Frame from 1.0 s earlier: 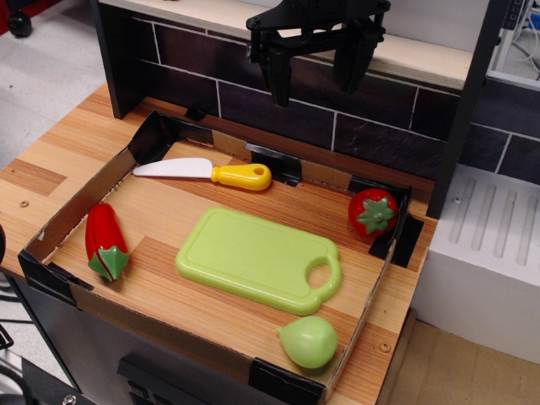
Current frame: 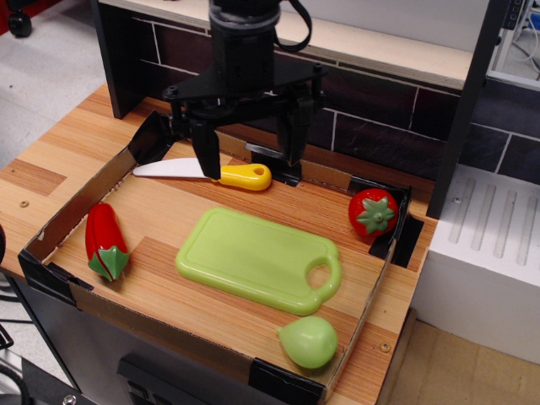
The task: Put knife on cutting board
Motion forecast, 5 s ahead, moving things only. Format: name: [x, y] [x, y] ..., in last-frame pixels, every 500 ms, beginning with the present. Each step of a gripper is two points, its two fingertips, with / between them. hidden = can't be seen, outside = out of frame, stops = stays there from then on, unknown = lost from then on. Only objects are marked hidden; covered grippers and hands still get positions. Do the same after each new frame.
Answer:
toy knife with yellow handle: [205, 172] [205, 172] [205, 172] [205, 172] [205, 172] [205, 172] [205, 172] [208, 169] [212, 165] [230, 166] [263, 218]
black robot gripper: [213, 177]/[292, 163] [217, 175]/[268, 141] [219, 170]/[240, 119] [225, 186]/[242, 137] [229, 207]/[244, 159] [232, 204]/[242, 163] [233, 198]/[240, 169] [233, 193]/[240, 169] [234, 187]/[240, 170] [252, 187]/[259, 169] [285, 242]/[293, 223]

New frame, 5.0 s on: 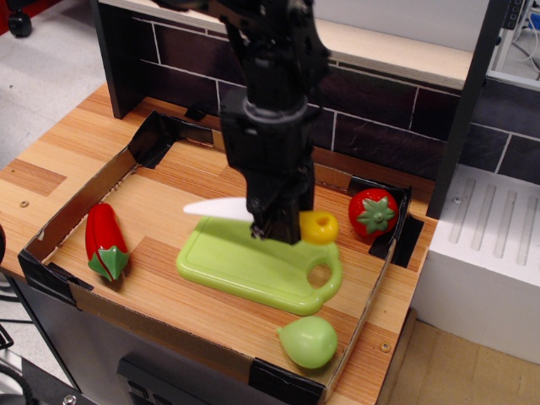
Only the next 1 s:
toy knife with yellow handle: [263, 218] [265, 251] [267, 255]
black robot gripper: [285, 242]/[293, 223] [275, 268]/[287, 243] [262, 256]/[287, 203]

